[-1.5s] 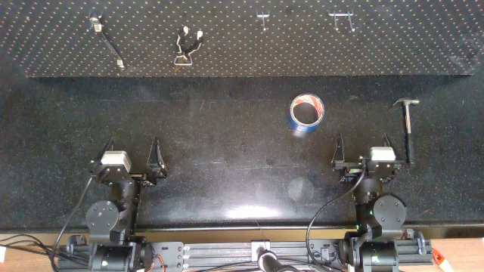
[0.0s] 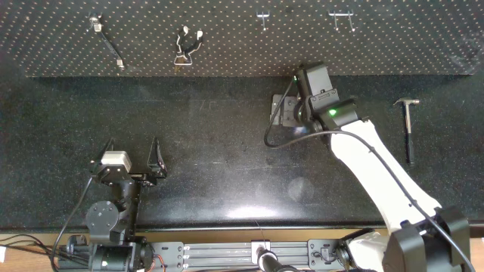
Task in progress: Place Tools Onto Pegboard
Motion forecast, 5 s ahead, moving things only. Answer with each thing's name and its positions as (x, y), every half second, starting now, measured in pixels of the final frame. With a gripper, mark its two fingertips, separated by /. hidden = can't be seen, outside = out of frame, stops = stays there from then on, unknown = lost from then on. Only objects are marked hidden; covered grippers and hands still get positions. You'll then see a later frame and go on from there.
blue tape roll: (306, 113) (306, 113) (306, 115) (306, 116) (306, 116) (306, 116) (303, 86) (299, 48) (284, 31) (264, 36) (263, 32)
robot's right gripper: (274, 107)/(309, 111) (281, 115)/(316, 120) (285, 118)/(317, 120) (297, 119)/(305, 119) (300, 119)/(303, 119) (300, 118)/(302, 118) (300, 117)/(301, 117) (279, 51)/(281, 51) (265, 41)/(266, 40) (247, 51)/(248, 51) (247, 42)/(249, 42)

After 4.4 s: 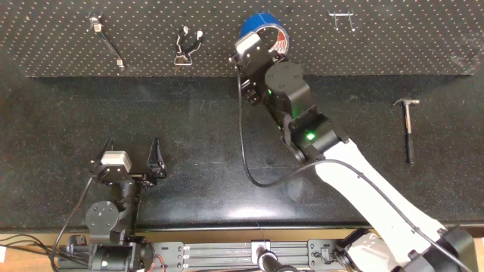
robot's right gripper: (245, 51)/(246, 50) (249, 45)/(250, 44) (238, 47)/(257, 36) (248, 55)/(288, 32) (342, 66)/(390, 58) (416, 69)/(466, 77) (456, 74)/outside (451, 111)/outside (405, 147)/(441, 147) (409, 149)/(444, 144) (398, 144)/(432, 144)

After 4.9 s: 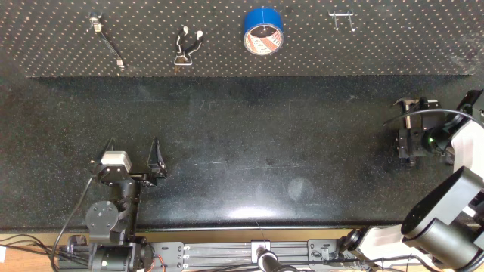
robot's right gripper: (399, 144)/(433, 143) (400, 147)/(434, 146) (399, 150)/(433, 146) (399, 147)/(433, 144) (399, 144)/(433, 143) (398, 144)/(430, 145) (402, 146)/(426, 146) (407, 148)/(419, 147) (409, 148)/(417, 147) stops

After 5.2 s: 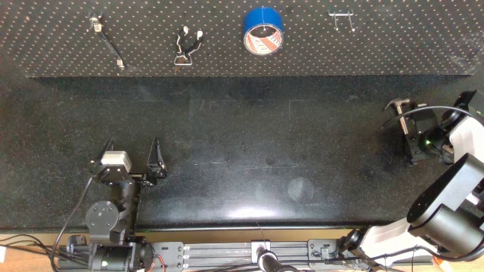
claw hammer with black handle: (405, 130) (405, 130) (395, 122) (382, 103) (376, 84) (364, 63) (352, 47) (345, 40) (344, 37) stops
robot's right gripper: (411, 148)/(414, 148) (412, 148)/(413, 148) (406, 141)/(407, 141) (385, 125)/(386, 125) (378, 104)/(379, 104) (360, 84)/(362, 84) (347, 74)/(349, 73) (344, 68)/(346, 68) (342, 66)/(344, 66) stops

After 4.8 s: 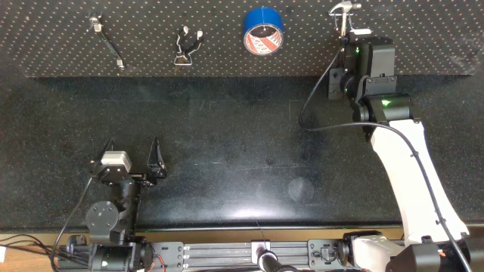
robot's right gripper: (340, 67)/(341, 67) (339, 69)/(341, 69) (321, 71)/(359, 70) (321, 64)/(359, 63) (340, 52)/(387, 51) (370, 67)/(423, 71) (358, 105)/(396, 114) (349, 126)/(385, 133) (349, 133)/(389, 137) (356, 134)/(396, 139) (356, 134)/(396, 139)

